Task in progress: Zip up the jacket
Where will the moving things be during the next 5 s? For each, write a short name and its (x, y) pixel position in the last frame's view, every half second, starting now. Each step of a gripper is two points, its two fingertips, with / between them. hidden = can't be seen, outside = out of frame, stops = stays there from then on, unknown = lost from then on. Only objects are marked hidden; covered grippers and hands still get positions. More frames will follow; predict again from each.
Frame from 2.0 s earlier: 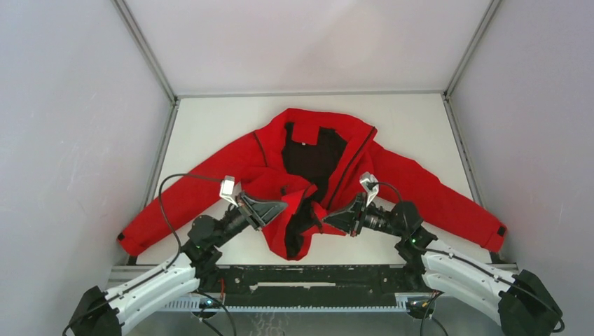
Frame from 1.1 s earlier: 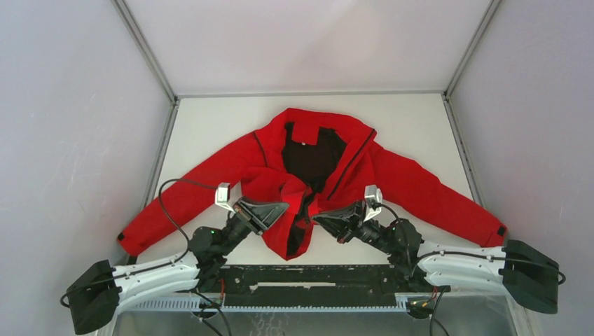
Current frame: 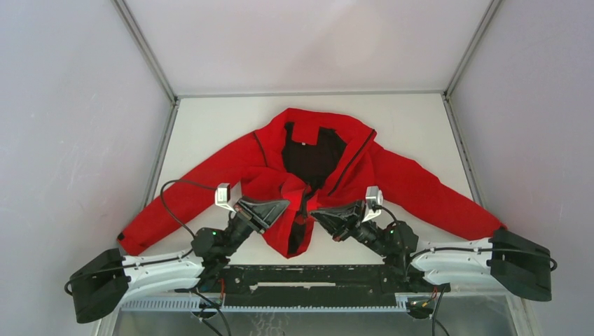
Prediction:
robot's left gripper: (289, 199)/(289, 199) (288, 199)/(288, 199) (287, 198)/(287, 198) (286, 197)/(286, 197) (282, 195)/(282, 195) (277, 192)/(277, 192) (273, 191)/(273, 191) stops
robot's right gripper: (310, 210)/(310, 210) (309, 207)/(309, 207) (308, 205)/(308, 205) (308, 205)/(308, 205) (307, 203)/(307, 203) (306, 198)/(306, 198) (301, 199)/(301, 199) (296, 200)/(296, 200) stops

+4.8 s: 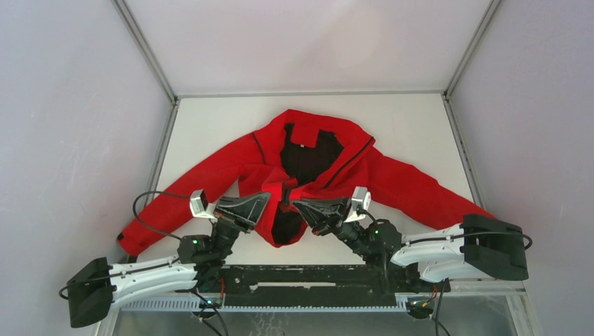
red jacket with black lining: (306, 183) (306, 183) (306, 183) (306, 183) (306, 183) (306, 183) (306, 183) (307, 183) (308, 182) (310, 174) (312, 169)
robot's left gripper: (270, 191)/(270, 191) (270, 191)/(270, 191) (271, 191)/(271, 191) (271, 191)/(271, 191) (271, 191)/(271, 191) (272, 191)/(272, 191) (274, 192)/(274, 192) (274, 193)/(274, 193) (274, 192)/(274, 192) (255, 158)/(255, 158) (221, 74)/(221, 74)
robot's right gripper: (293, 199)/(293, 199) (293, 199)/(293, 199) (294, 198)/(294, 198) (294, 198)/(294, 198) (293, 199)/(293, 199) (294, 198)/(294, 198) (295, 196)/(295, 196) (300, 191)/(300, 191) (323, 186)/(323, 186) (388, 136)/(388, 136) (409, 67)/(409, 67)

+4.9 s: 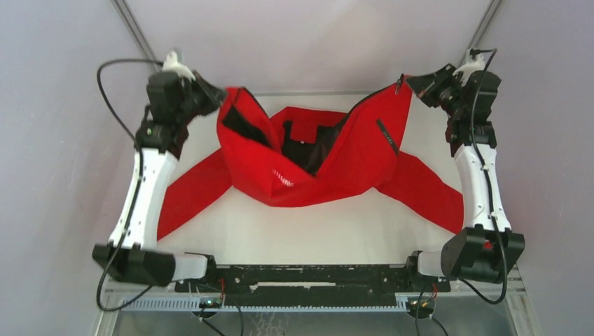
red jacket with black lining: (313, 167) (311, 176) (310, 183) (309, 180) (308, 174) stops
robot's left gripper: (226, 93)/(226, 93) (265, 144)/(265, 144) (286, 237)/(286, 237) (304, 256)/(304, 256) (297, 245)/(297, 245) (263, 241)/(263, 241) (272, 240)/(272, 240) (297, 248)/(300, 248) (300, 248)/(313, 250) (302, 246)/(321, 250) (294, 252)/(313, 254)
robot's right gripper: (408, 80)/(408, 80) (333, 163)/(333, 163) (335, 225)/(335, 225) (323, 254)/(323, 254) (346, 231)/(346, 231) (368, 223)/(368, 223) (344, 237)/(344, 237) (343, 238)/(343, 238) (348, 236)/(348, 236) (352, 236)/(352, 236) (353, 238)/(353, 238)

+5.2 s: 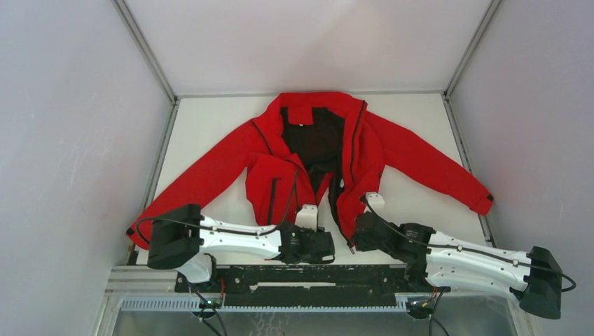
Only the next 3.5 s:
robot's left gripper: (297, 251)/(316, 253) (298, 251)/(317, 254) (298, 251)/(316, 253) (297, 252)/(313, 254) (299, 251)/(316, 254) (298, 252)/(315, 254) (305, 250)/(305, 250) (307, 249)/(307, 249)

